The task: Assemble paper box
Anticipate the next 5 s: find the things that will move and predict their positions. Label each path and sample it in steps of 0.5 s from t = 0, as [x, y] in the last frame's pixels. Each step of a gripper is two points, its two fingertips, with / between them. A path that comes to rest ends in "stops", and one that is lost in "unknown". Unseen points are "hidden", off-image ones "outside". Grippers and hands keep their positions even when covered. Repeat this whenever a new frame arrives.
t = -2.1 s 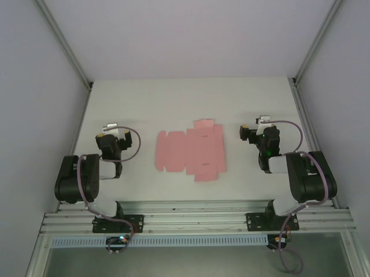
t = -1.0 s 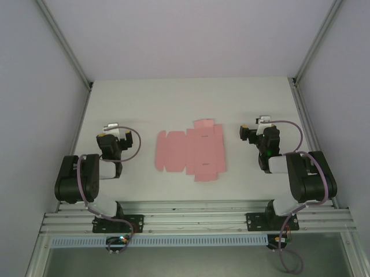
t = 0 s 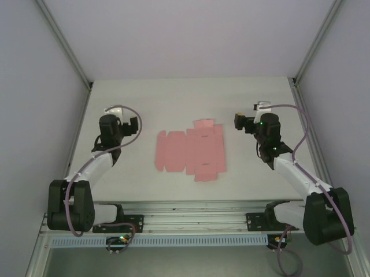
pink paper box: [193, 151] [193, 151] [193, 151] [193, 151] [193, 150] [196, 140] [199, 125] [202, 110] [203, 103] [202, 102] [204, 115]
robot's left gripper: [112, 118]/[133, 116] [142, 137]/[160, 135] [153, 148]/[169, 145] [160, 149]/[175, 146] [172, 144]/[175, 143] [175, 132]/[176, 132] [177, 111]/[177, 111] [175, 104]/[176, 104] [175, 103]/[175, 103] [173, 102]/[173, 102] [150, 116]/[166, 114]
robot's right gripper: [240, 113]/[261, 113] [208, 133]/[227, 133] [202, 143]/[220, 145] [203, 147]/[221, 149] [203, 146]/[221, 148] [212, 133]/[230, 135] [226, 124]/[242, 125] [231, 121]/[243, 121] [231, 117]/[235, 116] [232, 114]/[232, 114] [231, 120]/[231, 120]

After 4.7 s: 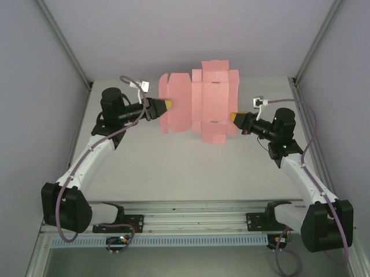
pink paper box: [202, 102] [205, 124] [202, 141] [199, 154] [195, 154] [194, 149] [193, 148] [191, 147] [189, 145] [188, 142] [189, 140]
robot's left gripper: [169, 101]/[172, 102] [142, 124]/[159, 121] [141, 128]/[158, 126] [140, 130]/[158, 128] [145, 133]/[163, 130] [156, 128]/[172, 127] [163, 124]/[181, 125] [166, 119]/[185, 121] [141, 130]/[159, 132] [160, 125]/[166, 126] [167, 120]/[171, 122]
robot's right gripper: [232, 114]/[232, 113] [230, 127]/[230, 127] [222, 130]/[222, 130] [211, 132]/[211, 132] [207, 131]/[207, 131] [206, 128]/[206, 128] [207, 129]/[207, 129] [212, 129]/[212, 129] [214, 125]/[214, 125] stops

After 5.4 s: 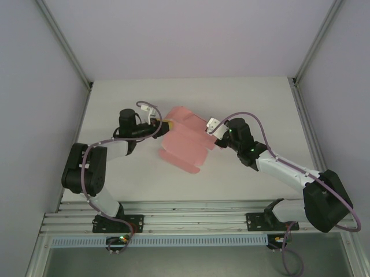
pink paper box: [189, 139] [194, 144] [199, 149] [197, 147] [194, 145] [192, 144] [190, 142] stops
robot's left gripper: [171, 122]/[174, 123] [179, 128]/[179, 128] [194, 141]/[194, 141] [196, 138]/[196, 139] [170, 126]/[187, 139] [135, 125]/[154, 126] [124, 137]/[142, 132] [125, 132]/[141, 124] [130, 127]/[146, 120] [150, 123]/[165, 120] [157, 128]/[173, 127]
robot's right gripper: [215, 125]/[215, 125] [218, 127]/[218, 127] [221, 132]/[221, 132] [220, 133]/[220, 133] [217, 132]/[217, 132] [208, 125]/[208, 125] [200, 122]/[200, 122] stops

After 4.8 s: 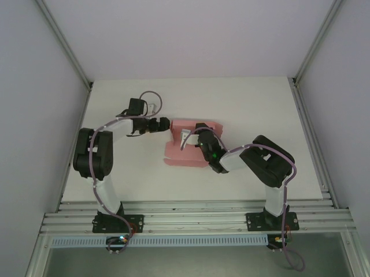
robot's left gripper: [154, 127]/[170, 125] [158, 128]/[174, 127] [157, 131]/[173, 129] [151, 134]/[163, 133] [169, 134]/[177, 136] [173, 130]/[179, 132] [176, 127]/[179, 128] [178, 126]/[179, 126] [178, 126]/[178, 126] [179, 126]/[180, 127] [182, 128]/[183, 128]
robot's right gripper: [198, 123]/[198, 123] [199, 122]/[199, 122] [199, 123]/[199, 123] [198, 123]/[198, 123] [198, 123]/[198, 123] [198, 123]/[198, 123] [199, 123]/[199, 123] [200, 124]/[200, 124] [199, 136]/[207, 122] [205, 127]/[225, 115] [190, 120]/[206, 112]

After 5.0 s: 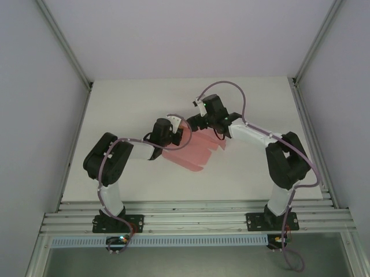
pink paper box: [191, 145] [191, 145] [190, 142] [188, 138] [188, 137] [190, 136] [188, 133] [185, 131] [184, 133] stops
robot's left gripper: [182, 128]/[183, 128] [182, 128]/[183, 129] [181, 128]/[182, 129] [180, 127]/[180, 127] [174, 122]/[174, 122] [177, 123]/[177, 123] [174, 121]/[175, 122] [169, 119]/[169, 119] [171, 122]/[171, 122] [172, 123]/[173, 123] [170, 125]/[170, 125]
robot's right gripper: [190, 120]/[206, 112] [189, 126]/[202, 120] [189, 125]/[202, 120] [196, 125]/[214, 120] [214, 126]/[234, 125] [206, 125]/[225, 124] [216, 123]/[235, 124] [218, 131]/[238, 132] [210, 122]/[230, 121] [197, 122]/[215, 117] [205, 125]/[225, 120]

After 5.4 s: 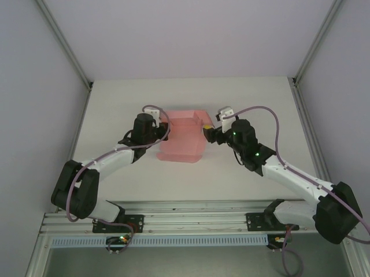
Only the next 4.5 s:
pink paper box: [182, 134] [181, 134] [179, 134] [179, 134] [179, 132] [180, 133] [182, 133] [183, 133] [185, 133] [189, 129]
robot's right gripper: [206, 125]/[223, 116] [208, 119]/[210, 118] [197, 124]/[199, 123] [189, 128]/[195, 125] [189, 134]/[202, 126] [217, 123]/[238, 117] [205, 122]/[216, 114] [199, 126]/[208, 117] [199, 123]/[205, 118] [207, 110]/[208, 110]

